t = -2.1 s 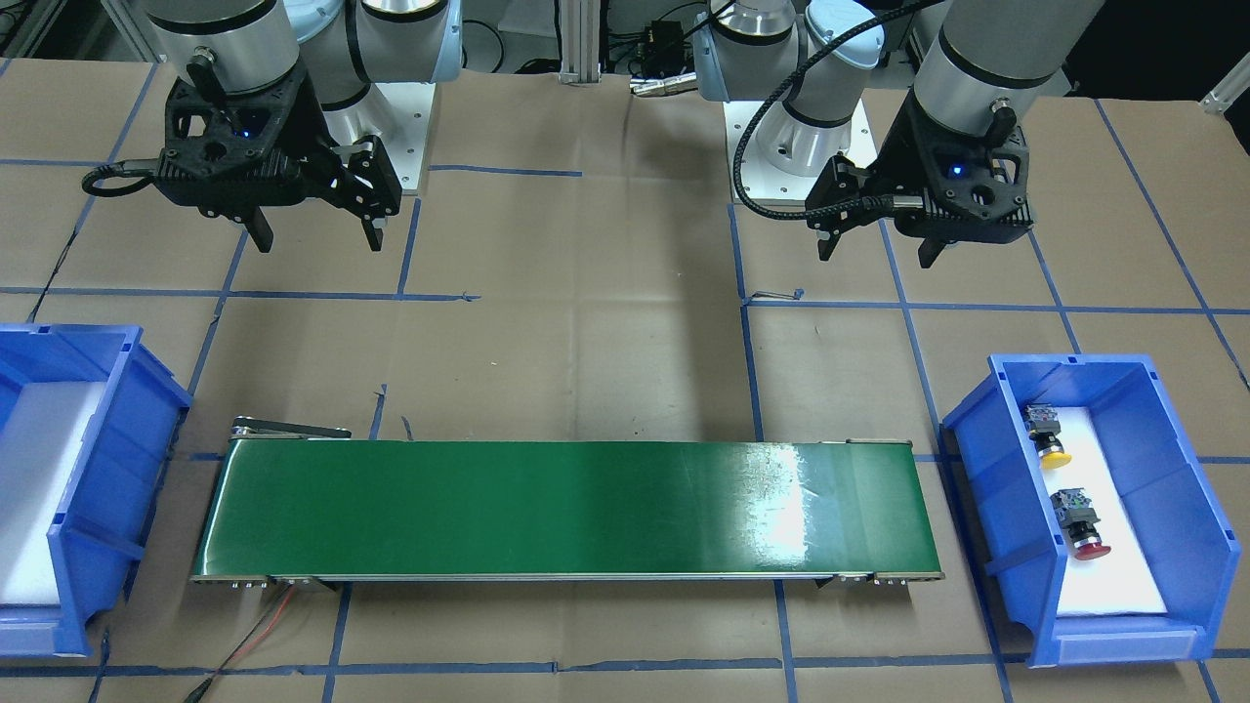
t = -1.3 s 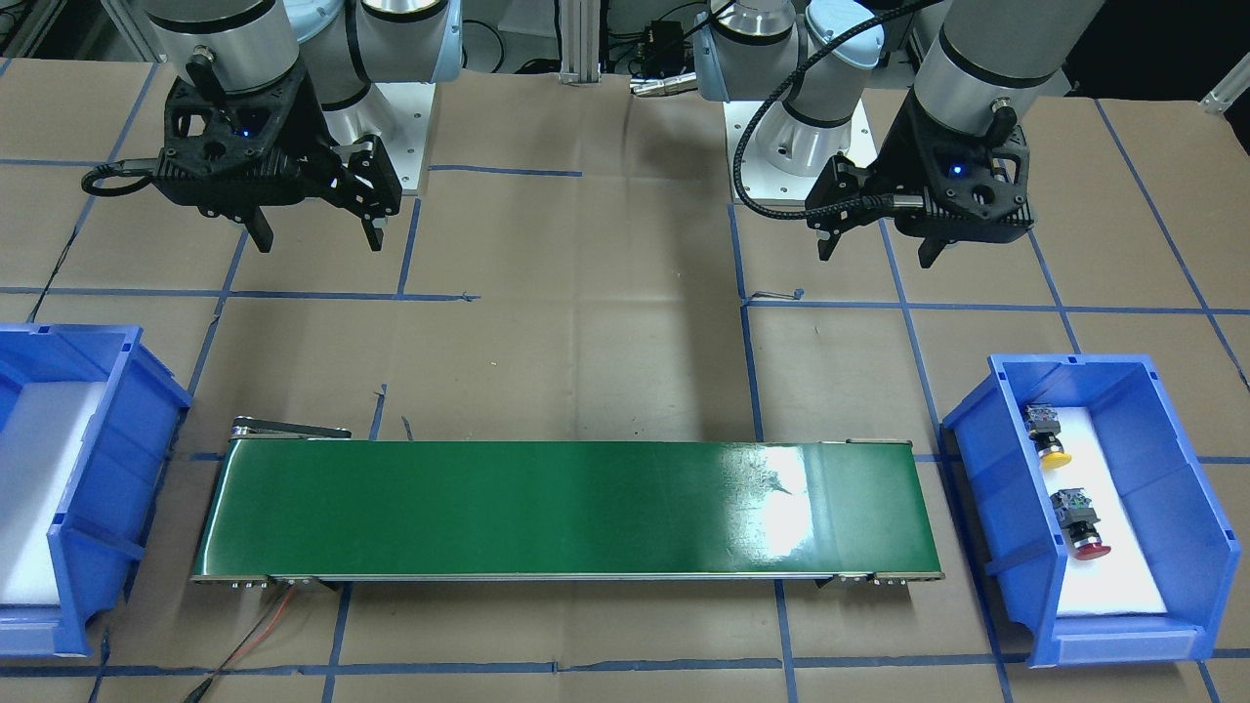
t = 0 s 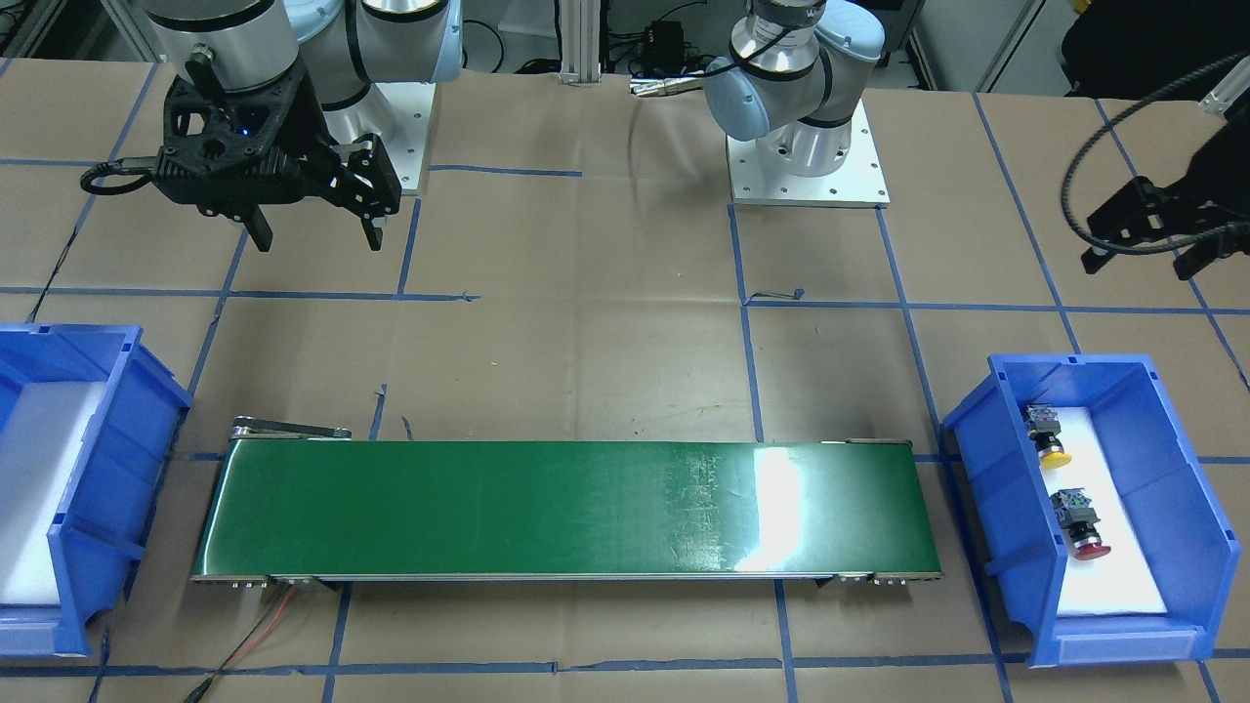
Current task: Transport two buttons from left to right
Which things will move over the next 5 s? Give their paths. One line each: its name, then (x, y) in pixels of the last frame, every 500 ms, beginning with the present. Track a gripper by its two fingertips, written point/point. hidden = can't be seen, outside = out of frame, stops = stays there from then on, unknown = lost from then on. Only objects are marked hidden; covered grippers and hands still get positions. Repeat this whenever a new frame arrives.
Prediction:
yellow push button: (1047, 435) (1047, 435) (1047, 435) (1047, 435) (1047, 435) (1047, 435) (1063, 432) (1102, 424) (1135, 417) (977, 446) (916, 468)
robot's left gripper: (1171, 275)/(1086, 269) (1209, 310)/(1131, 306) (1175, 354)/(1105, 357) (1131, 400)/(1062, 404) (1088, 417)/(1023, 420) (1070, 425)/(1009, 428) (1058, 431)/(1029, 433) (1129, 409)/(1097, 411) (1129, 404)/(1094, 404) (960, 429)/(924, 428) (849, 481)/(815, 480)

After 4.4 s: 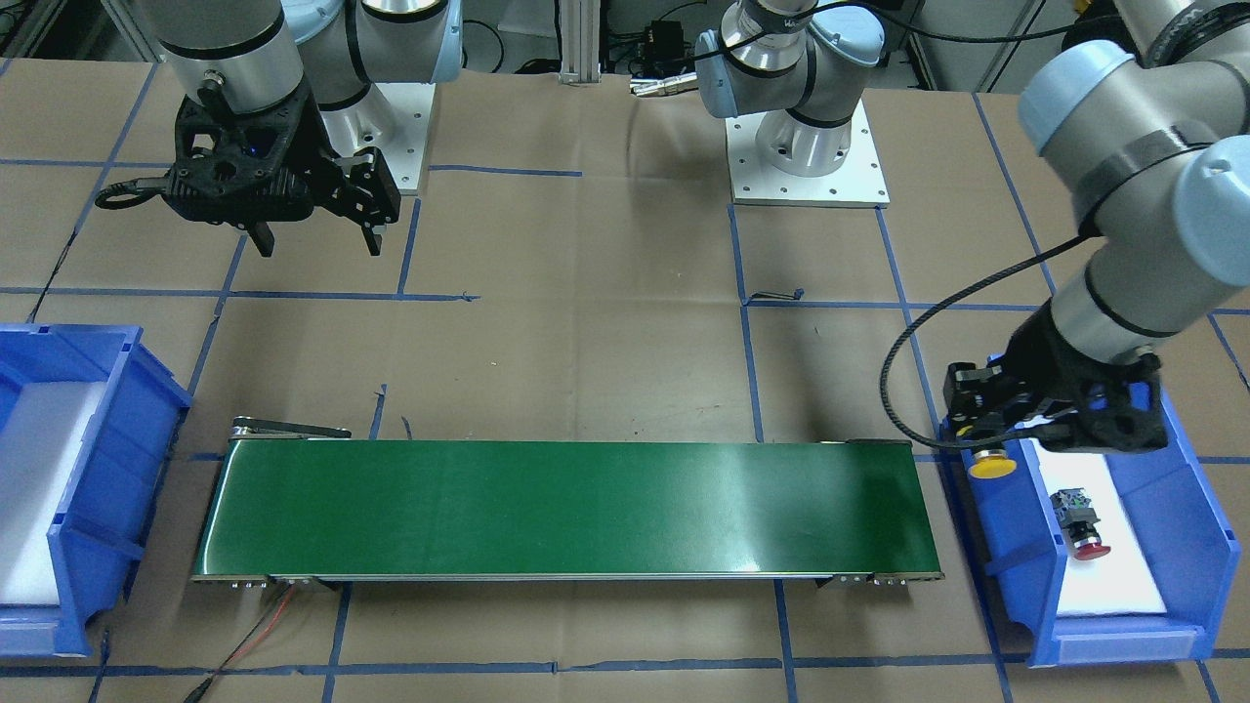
yellow push button: (986, 443) (925, 464) (865, 486) (806, 506) (784, 505) (763, 504) (741, 504) (719, 504) (699, 504) (679, 504) (659, 504)
robot's left gripper: (989, 426)/(952, 426) (856, 475)/(822, 473) (844, 487)/(806, 487) (882, 477)/(804, 481) (923, 433)/(836, 435) (1039, 435)/(950, 436) (1169, 424)/(1087, 425) (1179, 443)/(1103, 444) (1154, 482)/(1082, 483) (1128, 505)/(1059, 505) (1116, 514)/(1048, 516)

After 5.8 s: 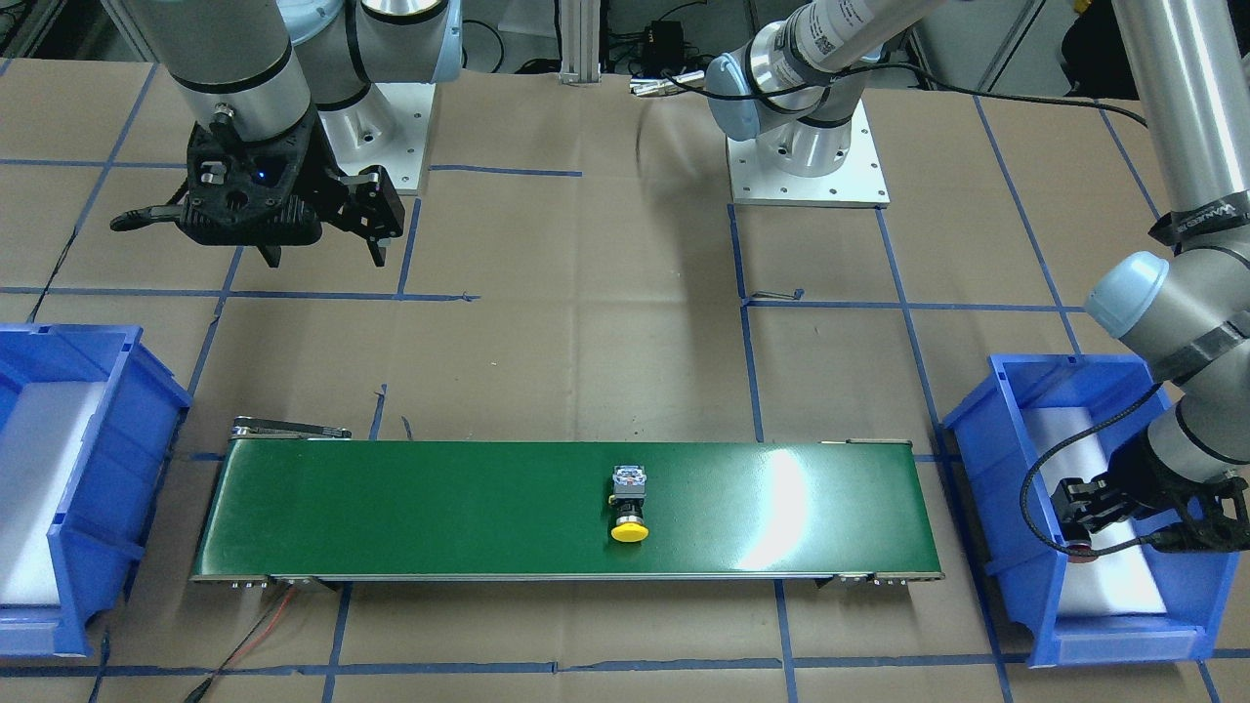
yellow push button: (629, 504) (608, 504) (586, 504) (564, 504) (542, 504) (520, 504) (499, 504) (478, 504) (458, 505) (438, 505) (419, 506)
red push button: (1076, 523) (1105, 506) (1104, 490) (1076, 474) (1049, 459) (953, 468) (895, 482) (863, 492) (845, 490) (826, 489) (808, 488)
robot's left gripper: (1090, 526)/(1054, 526) (1109, 518)/(1079, 518) (1165, 467)/(1132, 467) (1175, 431)/(1141, 432) (1072, 442)/(1037, 446) (956, 452)/(922, 458) (896, 475)/(865, 483) (878, 482)/(849, 489) (912, 471)/(845, 487) (939, 390)/(861, 406) (908, 278)/(824, 288)
robot's right gripper: (379, 261)/(283, 262) (379, 262)/(283, 262) (378, 263)/(283, 263) (379, 263)/(283, 263) (385, 289)/(292, 289) (385, 371)/(290, 372) (395, 429)/(302, 431) (422, 448)/(335, 451) (427, 465)/(343, 467) (430, 471)/(349, 473) (432, 479)/(350, 481)

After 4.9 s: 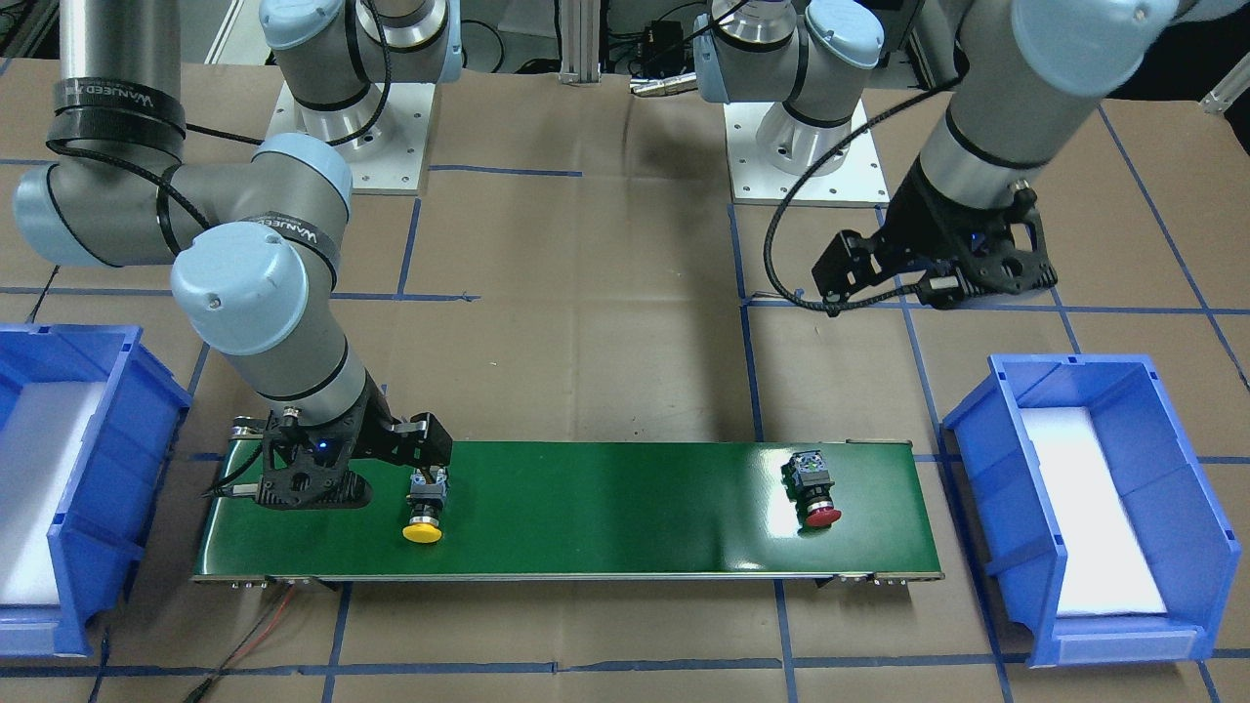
yellow push button: (424, 506) (406, 507) (378, 512) (313, 531) (277, 541) hidden hidden hidden hidden (67, 422) (71, 424)
red push button: (812, 488) (795, 489) (777, 490) (760, 490) (741, 490) (722, 490) (703, 490) (685, 490) (667, 490) (650, 490) (632, 490)
robot's left gripper: (915, 300)/(832, 311) (904, 260)/(818, 268) stops
robot's right gripper: (431, 475)/(349, 477) (438, 489)/(360, 490) (425, 498)/(370, 499) (375, 521)/(337, 523) (207, 530)/(163, 529) outside outside (50, 430)/(14, 430) (76, 431)/(43, 430) (97, 423)/(62, 422) (88, 424)/(13, 422)

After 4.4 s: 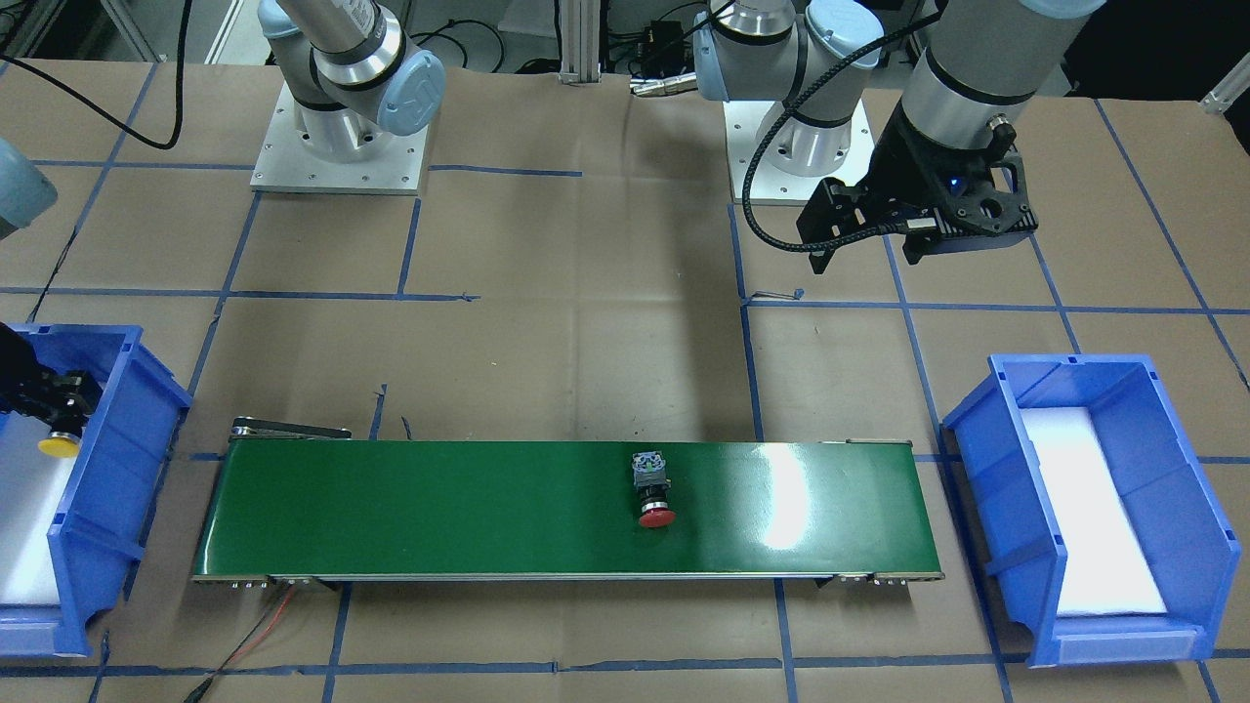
red push button: (652, 490) (634, 490) (616, 490) (598, 490) (579, 490) (561, 490) (541, 490) (521, 490) (501, 490) (481, 490) (462, 490)
robot's right gripper: (96, 423)/(62, 422) (95, 423)/(27, 421) (4, 431)/outside outside (161, 420)/(56, 411) (300, 406)/(204, 398) (327, 408)/(237, 400) (328, 410)/(239, 402) (328, 412)/(239, 404) (335, 424)/(248, 416) (355, 436)/(272, 430)

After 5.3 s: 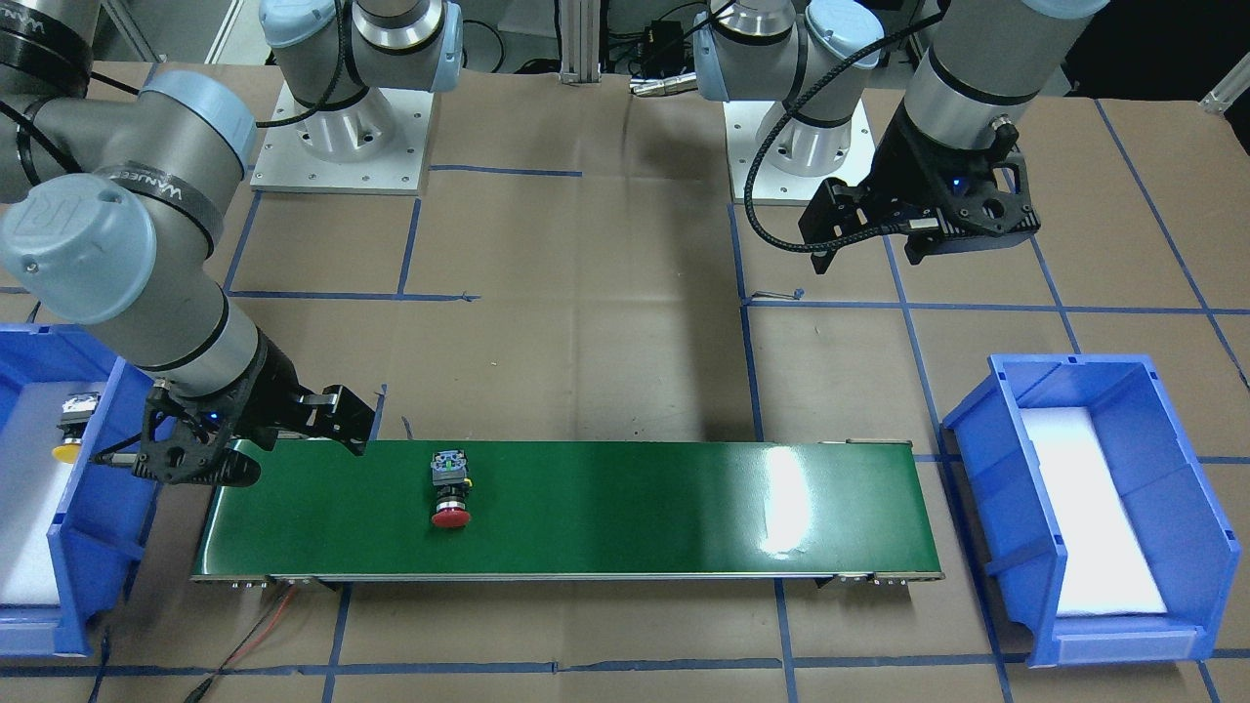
red push button: (449, 490) (429, 491) (408, 492) (386, 493) (361, 497) (344, 500) hidden hidden hidden hidden (37, 519)
robot's right gripper: (360, 446)/(278, 441) (381, 464)/(299, 462) (402, 473)/(322, 472) (409, 475)/(332, 474) (398, 482)/(342, 482) (357, 488)/(320, 487) (167, 484)/(120, 482) outside (3, 487)/outside (38, 500)/outside (62, 497)/(23, 501)

